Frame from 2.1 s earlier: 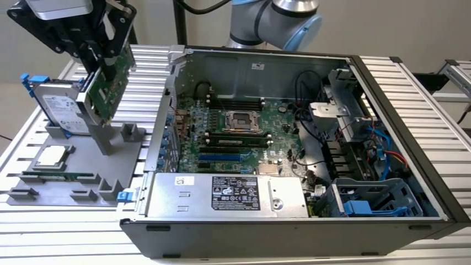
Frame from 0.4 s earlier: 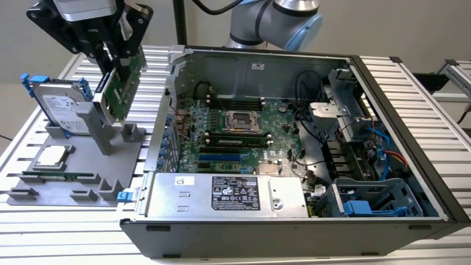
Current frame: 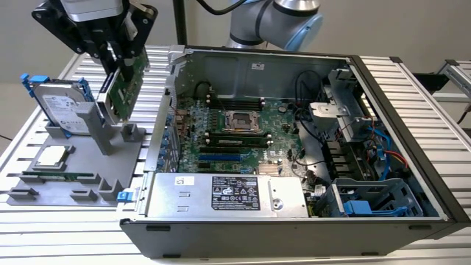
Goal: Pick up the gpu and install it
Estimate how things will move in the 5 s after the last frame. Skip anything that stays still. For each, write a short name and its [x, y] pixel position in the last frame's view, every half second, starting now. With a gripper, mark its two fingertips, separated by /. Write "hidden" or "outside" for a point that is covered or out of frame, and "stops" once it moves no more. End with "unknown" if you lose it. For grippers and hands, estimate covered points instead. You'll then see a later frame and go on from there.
green graphics card: [124, 85] [128, 85] [132, 85] [137, 85] [142, 85] [147, 85] [151, 85] [156, 85] [161, 85] [166, 85] [172, 85]
black robot gripper: [117, 79]/[127, 80] [122, 79]/[132, 80] [127, 79]/[137, 80] [132, 79]/[142, 80] [137, 80]/[147, 80] [142, 80]/[153, 81] [147, 80]/[158, 81] [152, 80]/[163, 81] [158, 80]/[169, 81] [163, 81]/[175, 81] [169, 81]/[180, 82]

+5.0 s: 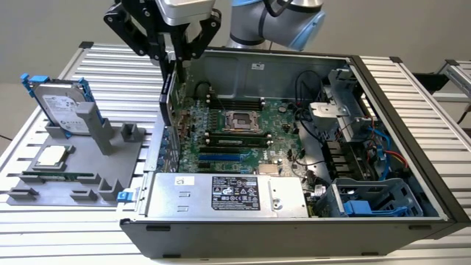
green graphics card: [172, 85] [178, 86] [184, 86] [190, 86] [196, 86] [202, 86] [208, 86] [214, 86] [220, 86] [227, 86] [234, 86]
black robot gripper: [169, 81]/[180, 82] [175, 81]/[186, 82] [181, 82]/[192, 82] [186, 82]/[198, 82] [192, 82]/[204, 83] [198, 82]/[210, 83] [203, 83]/[216, 83] [209, 83]/[222, 84] [215, 83]/[228, 84] [222, 83]/[234, 84] [228, 83]/[241, 84]

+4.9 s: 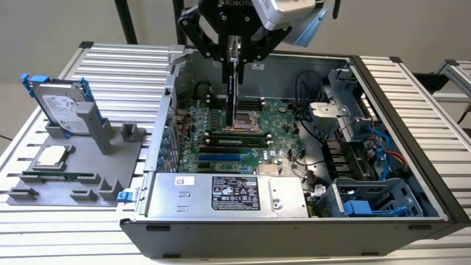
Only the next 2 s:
green graphics card: [233, 86] [239, 86] [244, 86] [250, 86] [254, 86]
black robot gripper: [227, 83]/[240, 84] [233, 83]/[246, 84] [238, 83]/[252, 84] [244, 83]/[257, 84] [247, 83]/[261, 84]

